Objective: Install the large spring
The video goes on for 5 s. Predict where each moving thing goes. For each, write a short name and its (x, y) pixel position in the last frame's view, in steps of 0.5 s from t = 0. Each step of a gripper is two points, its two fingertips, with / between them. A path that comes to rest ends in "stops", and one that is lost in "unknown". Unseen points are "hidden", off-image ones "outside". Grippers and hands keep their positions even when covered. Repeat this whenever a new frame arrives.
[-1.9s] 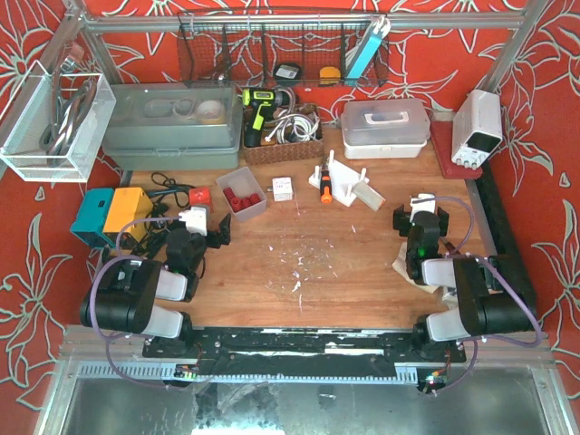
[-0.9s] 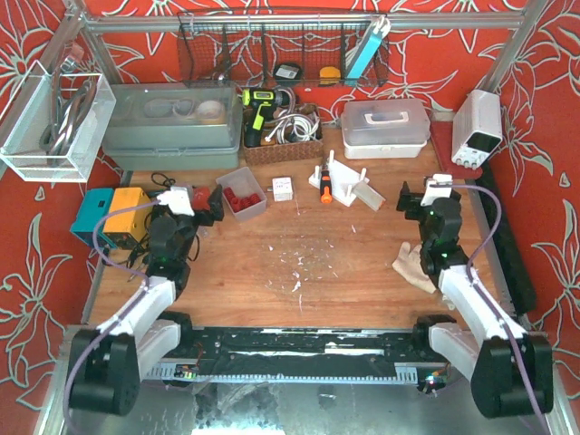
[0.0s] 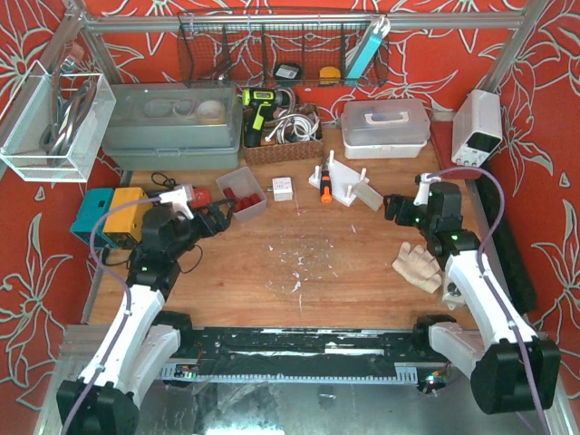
small translucent case: (368, 195) (368, 195) (368, 195) (368, 195) (368, 195) (367, 197) (395, 204) (410, 215) (413, 218) hidden hidden
robot's left gripper: (214, 206)/(235, 201) (264, 229)/(287, 233) (272, 243)/(295, 254) (260, 232)/(286, 244) (257, 232)/(283, 243) (256, 232)/(282, 242) (252, 231)/(279, 240) (256, 233)/(282, 245) (259, 234)/(284, 247) (261, 236)/(286, 248) (251, 233)/(276, 245)
robot's right gripper: (385, 198)/(414, 201) (370, 195)/(397, 193) (362, 199)/(388, 191) (358, 198)/(381, 187) (358, 203)/(377, 192) (362, 205)/(374, 198) (385, 207)/(401, 204) (406, 219)/(423, 222) (405, 209)/(429, 213) (359, 201)/(374, 201) (325, 192)/(342, 190)

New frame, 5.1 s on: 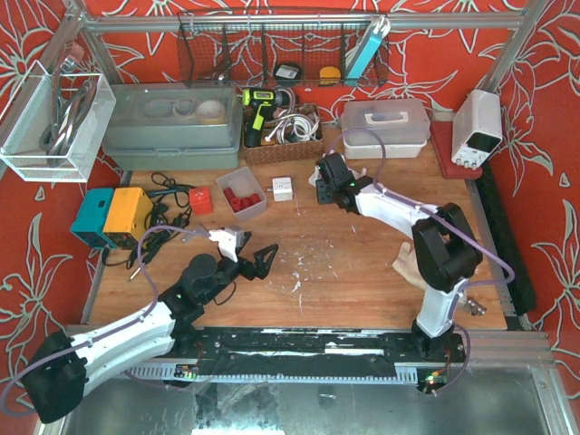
orange and black screwdriver: hidden (325, 181) (325, 181) hidden hidden (391, 197) (395, 195) stops
robot's left gripper: (251, 233)/(277, 245) (259, 237)/(283, 250) (259, 237)/(283, 250) (258, 236)/(282, 250) (257, 236)/(282, 249) (257, 236)/(282, 248) (258, 237)/(282, 249) (256, 236)/(281, 248) (252, 222)/(279, 227) (239, 187)/(258, 186) (234, 181)/(250, 183)
robot's right gripper: (321, 189)/(338, 187) (316, 190)/(333, 188) (319, 191)/(331, 190) (333, 204)/(346, 201) (370, 206)/(383, 205) (384, 206)/(396, 205) (388, 207)/(403, 207) (389, 209)/(416, 211) (346, 215)/(378, 212) (346, 221)/(378, 218) (348, 219)/(381, 216)

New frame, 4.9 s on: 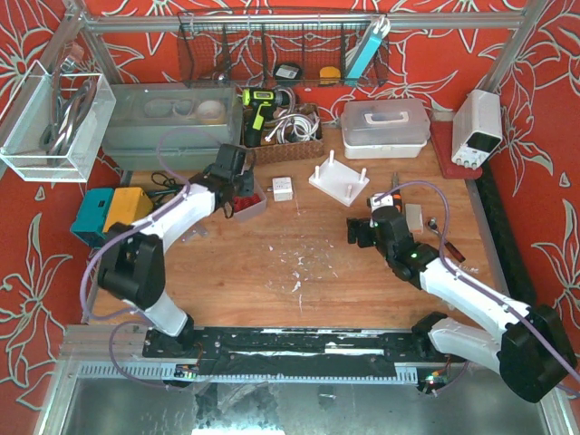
robot's left gripper: (233, 180)/(250, 180) (232, 190)/(249, 194) (231, 196)/(246, 201) (232, 198)/(246, 203) (236, 199)/(245, 203) (233, 196)/(246, 201) (229, 198)/(243, 204) (232, 204)/(241, 207) (233, 195)/(242, 198) (235, 193)/(241, 195) (230, 194)/(241, 198)

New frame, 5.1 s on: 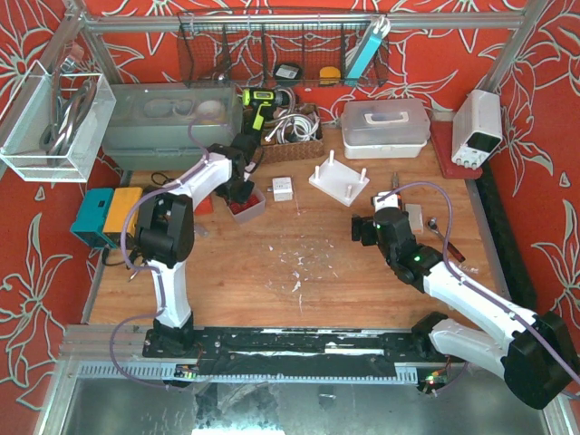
large red spring: hidden (227, 197) (227, 197) (227, 198) (227, 198) (227, 198) hidden hidden hidden hidden (278, 197)
robot's left gripper: (228, 196)/(240, 201) (227, 187)/(238, 189) (225, 189)/(238, 192) (225, 194)/(237, 194) (234, 188)/(246, 187) (222, 183)/(238, 178) (223, 194)/(235, 188) (230, 197)/(241, 190) (232, 194)/(240, 189) (231, 169)/(240, 165) (279, 205)/(288, 207)

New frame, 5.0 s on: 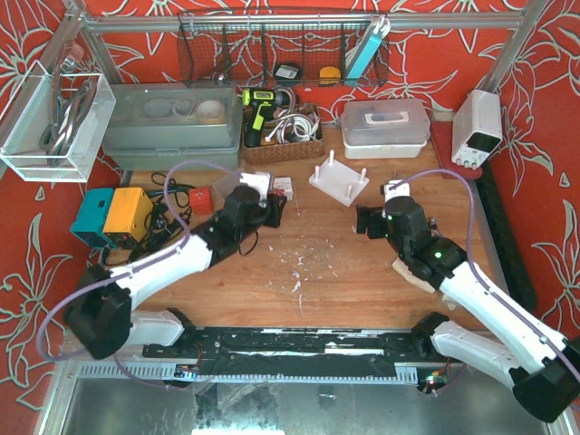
large red spring: (277, 193) (292, 247) (290, 257) (291, 260) (293, 259) hidden hidden hidden hidden hidden hidden
robot's left gripper: (275, 196)/(285, 198) (294, 244)/(300, 252) (292, 254)/(298, 264) (292, 253)/(298, 264) (288, 248)/(299, 266) (272, 230)/(299, 253) (265, 226)/(296, 242) stops
robot's right gripper: (359, 206)/(395, 203) (346, 224)/(361, 220) (304, 249)/(317, 242) (284, 261)/(296, 253) (286, 255)/(293, 251) (331, 205)/(341, 202) (362, 166)/(373, 166) (361, 156)/(370, 155) stops

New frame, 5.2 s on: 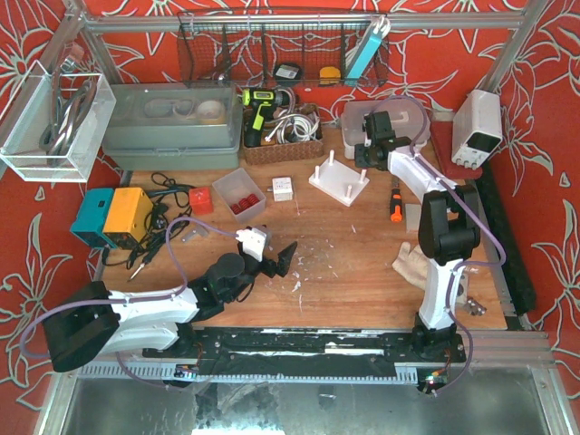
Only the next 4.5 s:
robot's left gripper: (266, 226)/(296, 243) (267, 227)/(296, 244) (267, 227)/(296, 244) (267, 227)/(296, 244) (266, 227)/(296, 244) (254, 207)/(284, 214) (233, 188)/(244, 185) (238, 198)/(247, 194) (235, 203)/(244, 198) (234, 209)/(240, 205)
robot's right gripper: (362, 158)/(371, 158) (362, 160)/(371, 160) (363, 162)/(372, 162) (359, 168)/(368, 168) (357, 171)/(376, 171) (345, 194)/(378, 191) (340, 220)/(371, 212) (339, 215)/(372, 207) stops

